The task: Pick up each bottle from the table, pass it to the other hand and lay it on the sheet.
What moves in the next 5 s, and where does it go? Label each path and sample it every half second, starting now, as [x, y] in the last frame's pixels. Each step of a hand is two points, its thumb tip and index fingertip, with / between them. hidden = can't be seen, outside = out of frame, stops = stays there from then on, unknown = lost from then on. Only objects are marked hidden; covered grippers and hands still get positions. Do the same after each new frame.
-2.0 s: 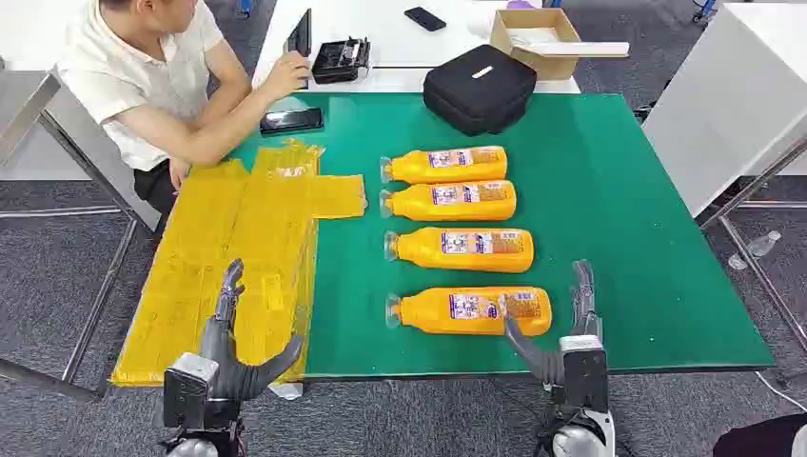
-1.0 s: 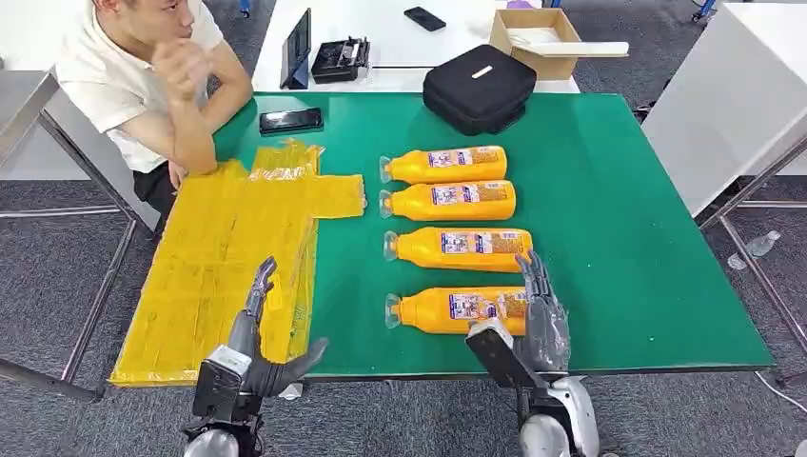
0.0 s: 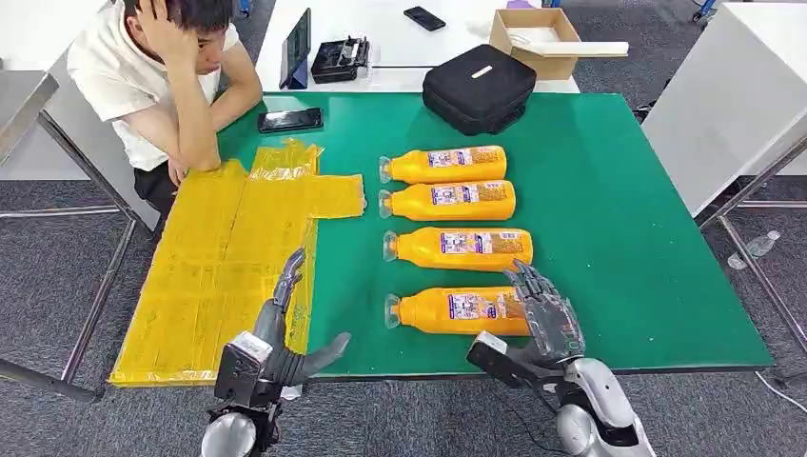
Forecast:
orange bottle with clear cap: [470, 311] [470, 311] [470, 307] [476, 303] [479, 302] [426, 280] [376, 261] [342, 257] [326, 275] [316, 290] [310, 302]
left robot hand: [348, 335]/[303, 250] [353, 337]/[309, 251] [358, 337]/[314, 252] [359, 336]/[315, 251] [360, 333]/[320, 254] [358, 330]/[335, 273] [356, 329]/[349, 289] [357, 329]/[347, 288] [353, 322]/[328, 267] [331, 314]/[316, 254] [320, 309]/[314, 249]
right robot hand: [485, 338]/[507, 271] [483, 338]/[493, 274] [483, 333]/[496, 271] [495, 329]/[506, 279] [509, 331]/[514, 283] [459, 318]/[466, 262] [411, 307]/[420, 244] [380, 305]/[387, 239] [371, 327]/[373, 257] [359, 343]/[359, 274] [352, 352]/[347, 283]
human hand (person's right) on the left: [155, 25]/[136, 3] [164, 29]/[156, 5] [193, 16]/[206, 0] [186, 14]/[198, 2] [164, 28]/[168, 7] [148, 28]/[149, 5] [136, 28]/[135, 3] stops

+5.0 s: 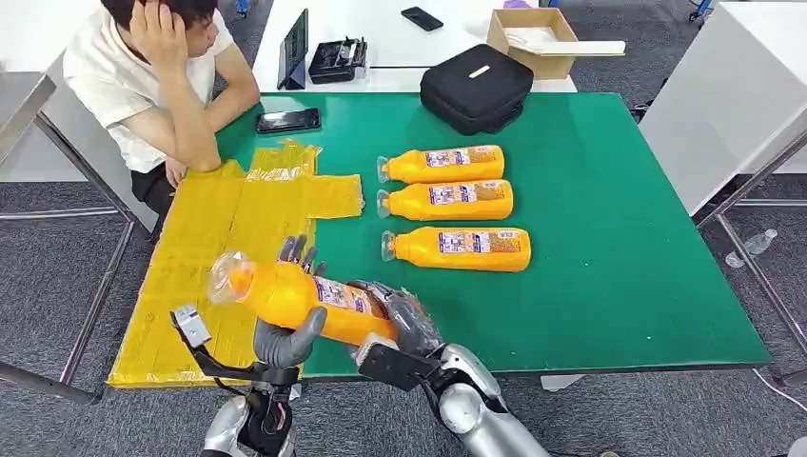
orange bottle with clear cap: [310, 302] [312, 300] [302, 295] [280, 280] [263, 258] [269, 257] [270, 279] [271, 301] [278, 298] [286, 290] [289, 289]
left robot hand: [320, 309]/[314, 249] [331, 307]/[324, 258] [325, 298]/[310, 261] [311, 282]/[291, 250] [300, 267]/[264, 222] [302, 277]/[266, 225] [301, 300]/[284, 250] [299, 324]/[302, 275] [303, 322]/[311, 273] [309, 313]/[319, 264] [313, 316]/[325, 263]
right robot hand: [352, 352]/[347, 283] [348, 356]/[352, 286] [339, 361]/[349, 284] [329, 370]/[347, 279] [357, 330]/[384, 250] [376, 311]/[411, 234] [385, 305]/[425, 229] [394, 299]/[440, 224] [392, 300]/[438, 226] [387, 302]/[431, 229] [386, 303]/[431, 231]
human hand (person's right) on the left: [135, 28]/[136, 3] [131, 31]/[126, 8] [137, 40]/[124, 14] [154, 53]/[136, 19] [189, 45]/[188, 20] [229, 40]/[233, 29] [217, 44]/[213, 37] [204, 48]/[193, 46] [207, 55]/[195, 54] [214, 63]/[203, 62] [221, 63]/[208, 59]

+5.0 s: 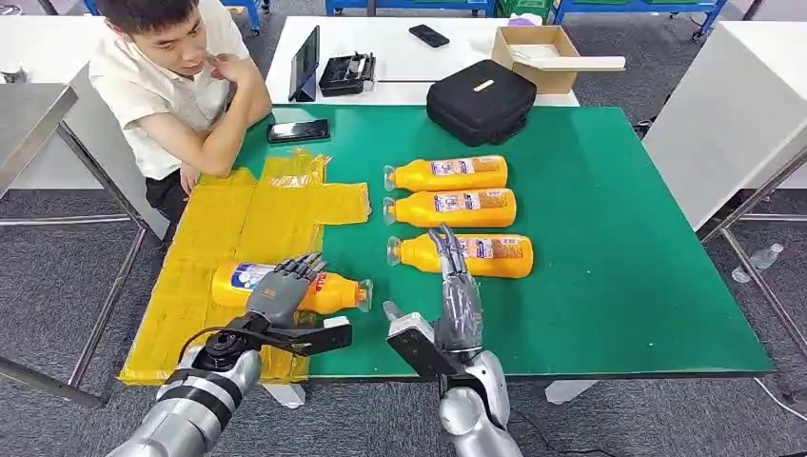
orange bottle with clear cap: [289, 289] [284, 299] [284, 295] [283, 296] [283, 296] [282, 297] [282, 297] [261, 252] [248, 190] [251, 163] [253, 159]
orange bottle with clear cap: [459, 254] [459, 254] [459, 254] [464, 264] [470, 274] [475, 284] [479, 288] [480, 289] [480, 285] stops
left robot hand: [313, 316]/[325, 263] [335, 332]/[361, 266] [338, 326]/[361, 259] [346, 319]/[342, 249] [354, 312]/[323, 239] [360, 308]/[307, 231] [358, 313]/[305, 232] [358, 317]/[308, 232] [359, 318]/[311, 231] [362, 317]/[313, 230] [366, 318]/[317, 229]
right robot hand: [386, 303]/[431, 231] [393, 312]/[439, 241] [395, 312]/[441, 240] [435, 314]/[469, 244] [475, 316]/[497, 249] [508, 319]/[521, 254] [516, 325]/[528, 259] [519, 322]/[532, 255] [515, 316]/[530, 248] [511, 314]/[525, 248] [508, 314]/[520, 253]
human hand (person's right) on the left: [221, 63]/[208, 59] [212, 53]/[208, 27] [217, 53]/[209, 34] [289, 133]/[281, 128] [362, 213]/[353, 223] [406, 276]/[397, 299] [339, 275]/[330, 303] [283, 232]/[276, 260] [265, 168]/[258, 189] [196, 68]/[189, 66] [214, 84]/[221, 83]
human hand (person's left) on the right: [197, 177]/[189, 196] [190, 172]/[182, 191] [189, 170]/[180, 189] [191, 166]/[181, 185] [192, 161]/[181, 181] [193, 158]/[182, 178] [193, 157]/[182, 177] [194, 154]/[182, 174] [190, 161]/[178, 184] [187, 166]/[178, 191] [189, 167]/[180, 191]

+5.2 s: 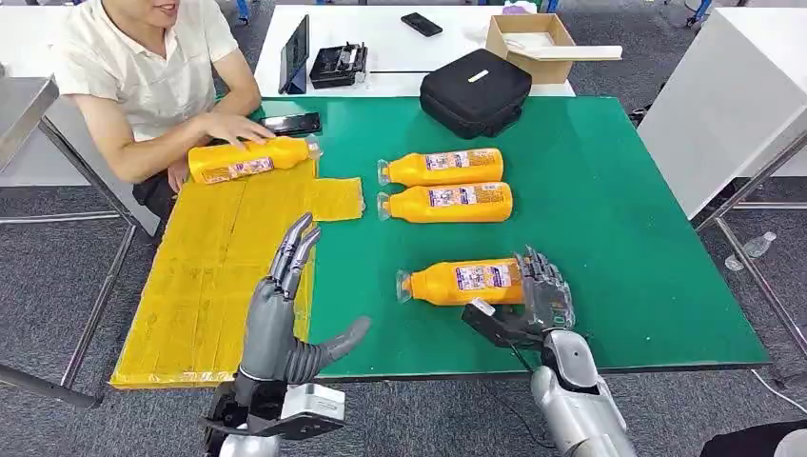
orange bottle with clear cap: [477, 282] [478, 275] [481, 272] [479, 271] [475, 271] [441, 255] [430, 254] [408, 265] [376, 271] [350, 270] [345, 272]
left robot hand: [368, 319]/[319, 230] [372, 317]/[320, 227] [372, 318]/[315, 224] [353, 311]/[307, 249] [329, 303]/[299, 280] [339, 314]/[315, 297] [342, 313]/[318, 296] [349, 310]/[321, 275] [360, 304]/[325, 258] [369, 301]/[330, 252] [368, 303]/[330, 249]
right robot hand: [507, 313]/[518, 255] [507, 308]/[520, 254] [513, 307]/[523, 253] [513, 309]/[523, 257] [511, 312]/[522, 263] [477, 300]/[493, 245] [463, 298]/[483, 242] [446, 307]/[462, 249] [419, 312]/[431, 252] [393, 311]/[403, 249] [384, 314]/[395, 252]
human hand (person's right) on the left: [257, 129]/[274, 136] [273, 141]/[282, 157] [254, 96]/[265, 108] [234, 84]/[245, 91] [216, 83]/[227, 87] stops

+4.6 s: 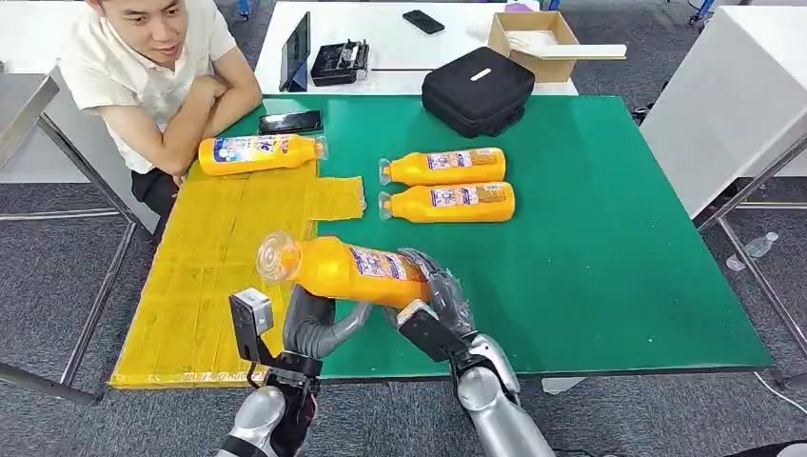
orange bottle with clear cap: [348, 270] [344, 273] [332, 276] [322, 270] [316, 265] [326, 265] [297, 260] [240, 250] [230, 268] [260, 304] [269, 295]
left robot hand: [369, 302]/[330, 252] [368, 303]/[330, 249] [362, 294]/[323, 227] [358, 284]/[327, 232] [356, 276]/[330, 236] [364, 282]/[330, 236] [329, 283]/[302, 225] [269, 271]/[249, 212] [253, 289]/[247, 231] [280, 328]/[288, 274] [290, 323]/[303, 255]
right robot hand: [390, 312]/[400, 250] [382, 314]/[393, 252] [368, 321]/[378, 260] [356, 323]/[369, 262] [345, 329]/[361, 265] [337, 354]/[361, 275] [369, 326]/[405, 252] [414, 290]/[463, 218] [429, 284]/[484, 212] stops
second person's hand: outside outside outside outside outside outside outside outside [778, 309]/[773, 278] [754, 314]/[748, 288] [758, 337]/[745, 312]

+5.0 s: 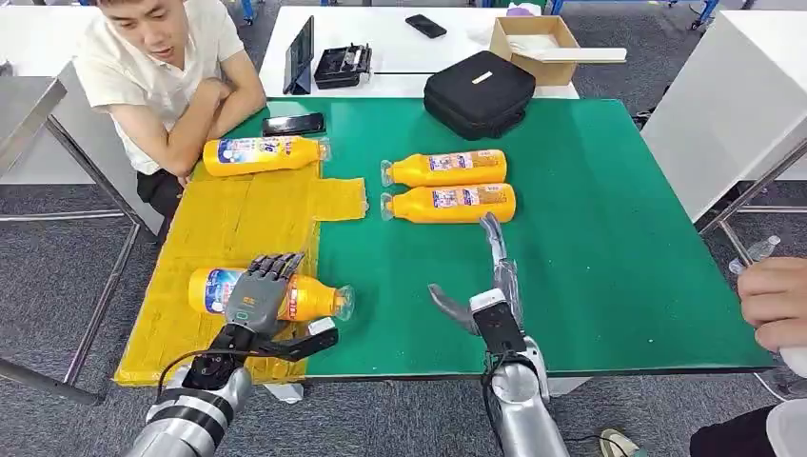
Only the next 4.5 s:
orange bottle with clear cap: [269, 295] [281, 283] [281, 285] [277, 283] [277, 283] [277, 283] [277, 283] [275, 277] [261, 246] [247, 216]
orange bottle with clear cap: [449, 202] [450, 206] [450, 206] [449, 202] [449, 202] [449, 202] [463, 252] [474, 292] stops
left robot hand: [290, 323]/[303, 255] [296, 309]/[308, 252] [298, 311]/[308, 252] [327, 338]/[347, 274] [346, 329]/[333, 252] [364, 319]/[319, 231] [348, 325]/[299, 241] [337, 329]/[284, 248] [342, 325]/[289, 242] [348, 321]/[295, 237]
right robot hand: [430, 287]/[484, 217] [429, 284]/[480, 215] [430, 284]/[479, 216] [438, 295]/[487, 227] [457, 300]/[512, 233] [477, 306]/[537, 239] [494, 301]/[553, 234] [508, 300]/[563, 234] [509, 312]/[548, 248] [510, 325]/[533, 262]
human hand (person's right) on the left: [214, 86]/[226, 90] [219, 91]/[231, 95] [219, 91]/[231, 95] [214, 85]/[226, 88] [262, 117]/[274, 115] [309, 149]/[323, 141] [373, 231]/[371, 235] [414, 289]/[399, 303] [357, 252]/[345, 269] [300, 214]/[292, 235]
human hand (person's left) on the right: [190, 173]/[182, 189] [194, 177]/[187, 193] [194, 177]/[187, 193] [190, 172]/[182, 189] [187, 173]/[178, 191] [184, 174]/[174, 193] [187, 170]/[175, 191] [189, 166]/[177, 188] [190, 161]/[177, 184] [191, 156]/[178, 179]

